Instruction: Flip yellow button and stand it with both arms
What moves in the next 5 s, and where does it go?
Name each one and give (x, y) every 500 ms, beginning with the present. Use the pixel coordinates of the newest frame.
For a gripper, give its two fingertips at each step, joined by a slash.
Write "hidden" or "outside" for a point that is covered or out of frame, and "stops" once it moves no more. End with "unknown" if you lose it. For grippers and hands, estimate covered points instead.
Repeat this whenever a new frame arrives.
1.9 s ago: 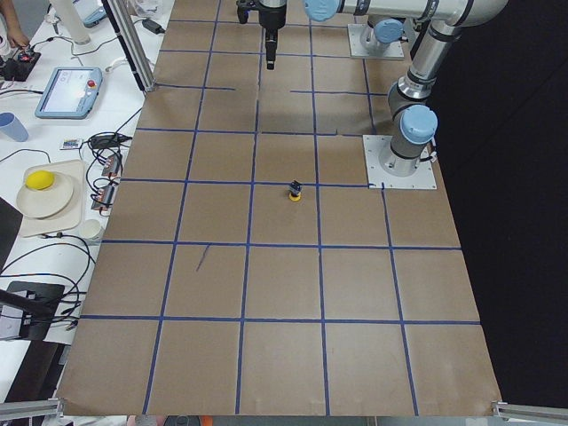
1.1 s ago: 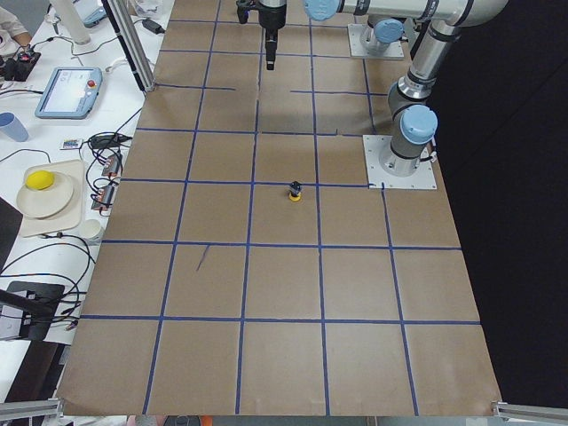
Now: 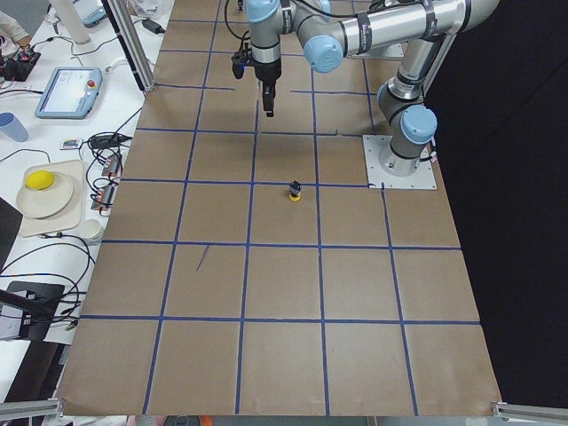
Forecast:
yellow push button with black body: (295, 191) (295, 191) (295, 191) (295, 191) (295, 191) (295, 191) (294, 190) (293, 189) (290, 166) (285, 124) hidden
robot's left gripper: (271, 117)/(272, 98) (276, 154)/(283, 134) (279, 181)/(292, 163) (287, 192)/(301, 173) (290, 194)/(306, 177) (289, 195)/(304, 181) (291, 195)/(302, 184) (293, 193)/(299, 188) (286, 178)/(292, 172) (283, 127)/(288, 121) (283, 64)/(286, 55)

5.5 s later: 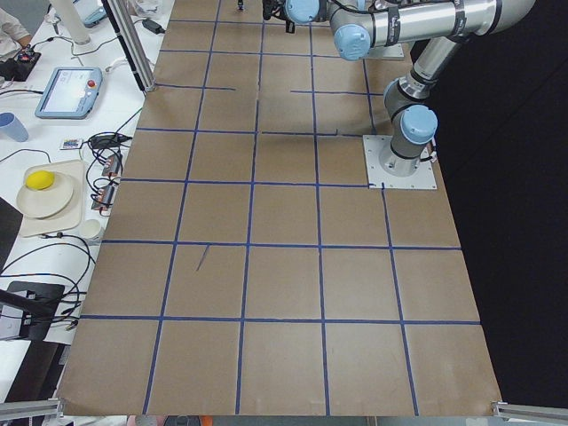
robot's left gripper: (287, 15)/(288, 4) outside outside outside outside outside outside outside outside (289, 3)/outside (288, 36)/(288, 7)

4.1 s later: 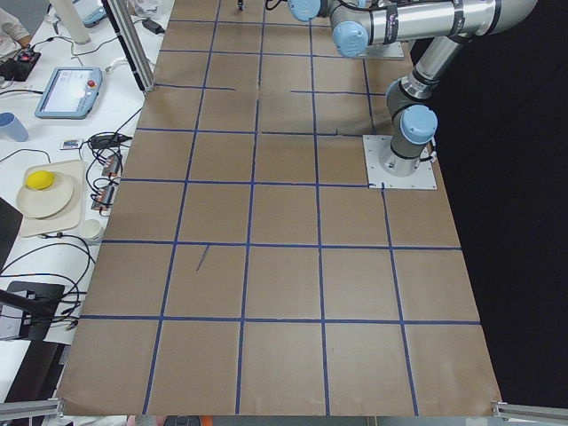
robot's left gripper: outside (289, 12)/outside (287, 44)/(287, 17) (275, 63)/(273, 39) (273, 74)/(272, 55) stops
robot's right gripper: outside outside outside outside outside outside (265, 2)/outside (268, 4)/outside (271, 6)/(270, 2) stops

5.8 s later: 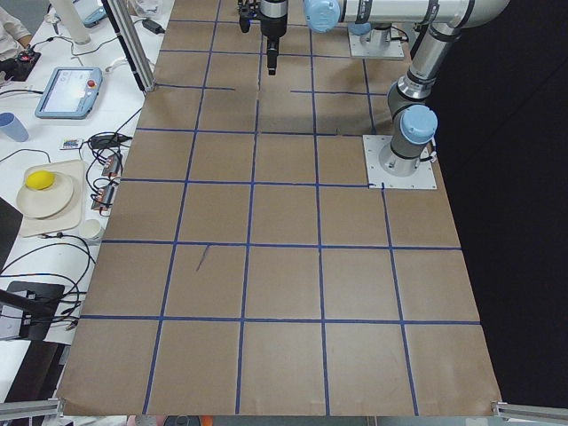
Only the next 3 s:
robot's right gripper: (271, 1)/outside outside outside outside outside outside outside

